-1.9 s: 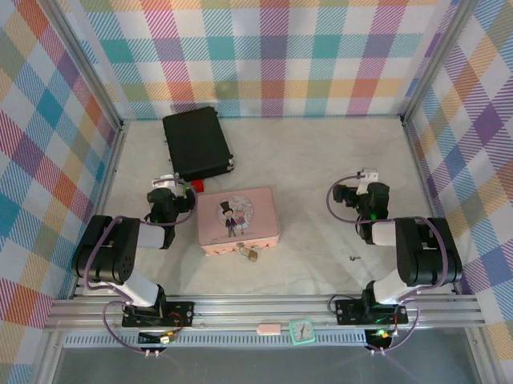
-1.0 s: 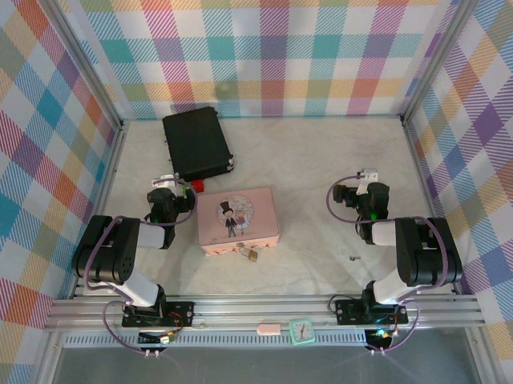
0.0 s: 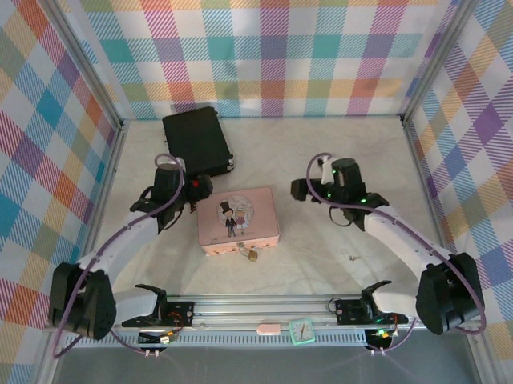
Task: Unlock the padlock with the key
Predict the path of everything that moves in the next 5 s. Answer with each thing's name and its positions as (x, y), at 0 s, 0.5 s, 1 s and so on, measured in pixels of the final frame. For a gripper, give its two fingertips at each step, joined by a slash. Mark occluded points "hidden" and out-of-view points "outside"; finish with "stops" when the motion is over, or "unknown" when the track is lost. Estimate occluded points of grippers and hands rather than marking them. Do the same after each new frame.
pink tin box with cartoon couple: (238, 221) (242, 219) (263, 204) (287, 180) (286, 172) stops
brass padlock: (251, 254) (252, 253) (262, 242) (284, 217) (287, 207) stops
robot's left gripper: (179, 189)/(206, 182) (196, 227)/(221, 220) (230, 211)/(254, 205) (253, 183)/(277, 177) (251, 173)/(275, 171) (245, 185)/(270, 184) (252, 191)/(276, 191) (250, 191)/(274, 190) (245, 191)/(270, 190) (254, 194)/(276, 185) (271, 198)/(281, 176)
robot's right gripper: (295, 185)/(319, 185) (263, 219)/(282, 220) (282, 204)/(302, 207) (302, 176)/(321, 181) (300, 173)/(323, 179) (328, 230)/(352, 240) (344, 249)/(354, 256) (349, 258)/(356, 264) (352, 260)/(352, 260) (309, 216)/(309, 216) (280, 207)/(281, 207)

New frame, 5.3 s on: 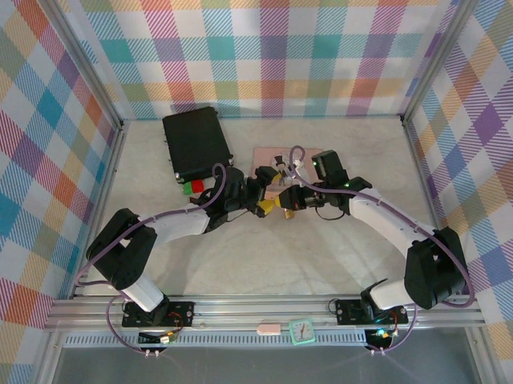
small silver key: (275, 200) (274, 192) (274, 193) (276, 195) (276, 195) (273, 179) (271, 163) stops
robot's left gripper: (274, 200)/(279, 176) (280, 197)/(282, 174) (281, 195)/(282, 179) (281, 192)/(282, 186) (281, 188)/(281, 188) (274, 170)/(274, 170) (270, 160)/(270, 160) (271, 153)/(271, 153) (271, 155)/(271, 155) stops
robot's right gripper: (277, 202)/(277, 202) (275, 192)/(275, 192) (276, 195)/(276, 195) (279, 198)/(279, 198) (280, 199)/(280, 199) (276, 188)/(289, 188) (269, 182)/(274, 182) (267, 181)/(270, 181) stops

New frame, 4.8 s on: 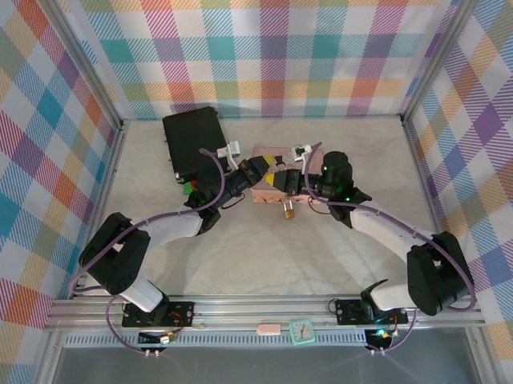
small silver key: (273, 162) (272, 154) (272, 164) (272, 174) (271, 178) (269, 179) (267, 180) (267, 182) (282, 192) hidden hidden
robot's left gripper: (272, 158)/(272, 158) (265, 161)/(270, 154) (269, 176)/(274, 173) (273, 176)/(273, 176) (270, 169)/(270, 169) (271, 166)/(271, 166) (271, 165)/(271, 165) (267, 168)/(271, 165) (247, 185)/(257, 178) (268, 216)/(285, 216) (280, 213)/(293, 211)
robot's right gripper: (267, 178)/(267, 178) (270, 187)/(270, 187) (268, 186)/(268, 186) (269, 189)/(269, 188) (272, 188)/(279, 185) (271, 181)/(275, 179) (269, 181)/(270, 180) (268, 183)/(268, 183) (280, 192)/(280, 192) (318, 199)/(318, 199) (328, 203)/(328, 203)

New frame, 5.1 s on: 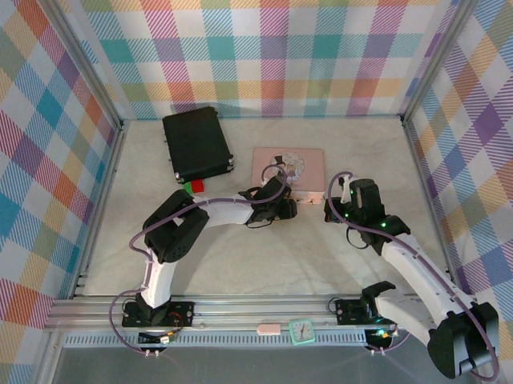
pink tin box with cartoon couple: (289, 175) (289, 174) (284, 168) (286, 163) (286, 162) (285, 162) (285, 162) (285, 162) stops
brass padlock: hidden hidden (291, 203) (293, 196) (293, 196) (293, 197) (294, 196) (294, 195) (294, 193) stops
small silver key: hidden hidden (306, 217) (299, 211) (301, 205) (301, 205) (301, 204) (300, 203) (299, 200) stops
robot's left gripper: (281, 211)/(293, 210) (293, 207)/(296, 206) (292, 199)/(293, 198) (295, 192)/(296, 191) (295, 192)/(296, 191) (294, 193)/(296, 191) (295, 192)/(296, 191) (295, 191)/(297, 190) (296, 190)/(297, 189) stops
robot's right gripper: (327, 203)/(327, 203) (326, 206)/(326, 206) (309, 220)/(309, 221) (303, 215)/(303, 215) (305, 208)/(305, 208) (305, 208)/(305, 208) (306, 208)/(306, 208) (303, 208)/(303, 208) (301, 206)/(301, 206) (301, 202)/(301, 202) (305, 199)/(305, 199)

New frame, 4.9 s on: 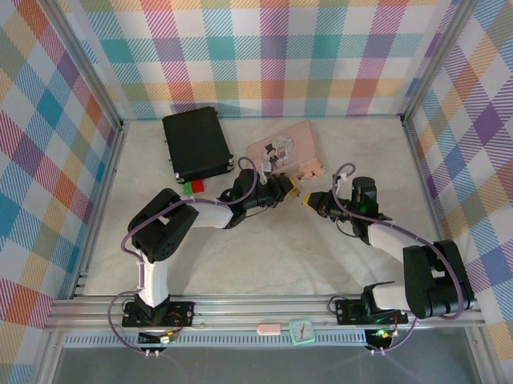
robot's right gripper: (304, 199)/(304, 199) (304, 199)/(304, 199) (302, 198)/(302, 198) (300, 197)/(300, 197) (298, 196)/(298, 196) (300, 194)/(300, 194) stops

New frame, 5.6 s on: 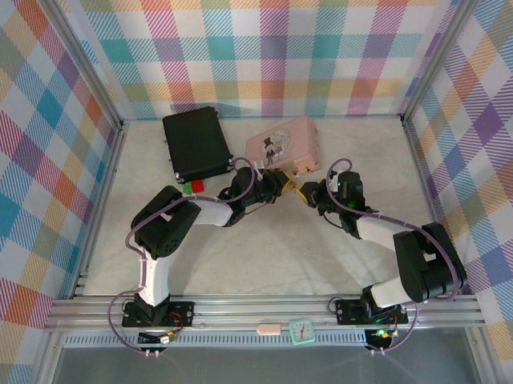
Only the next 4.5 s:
pink tin box with cartoon couple: (284, 151) (287, 156) (290, 160) (293, 165) (294, 166) (295, 166) (294, 165) (292, 163) (290, 162) (287, 160)
robot's left gripper: (292, 180)/(292, 179) (291, 179)/(291, 177) (290, 179)/(291, 177) (295, 177)/(295, 176) (298, 180)/(298, 179) (300, 182)/(300, 180) (299, 183)/(299, 182) (298, 181)/(299, 180) (295, 178)/(296, 177) (296, 170)/(296, 169)
robot's right gripper: (297, 189)/(297, 189) (296, 187)/(296, 187) (297, 186)/(298, 188) (307, 192)/(310, 201) (304, 193)/(306, 200) (304, 193)/(305, 195) (305, 192)/(305, 192) (304, 190)/(304, 190) (300, 188)/(300, 188) (301, 181)/(301, 181)

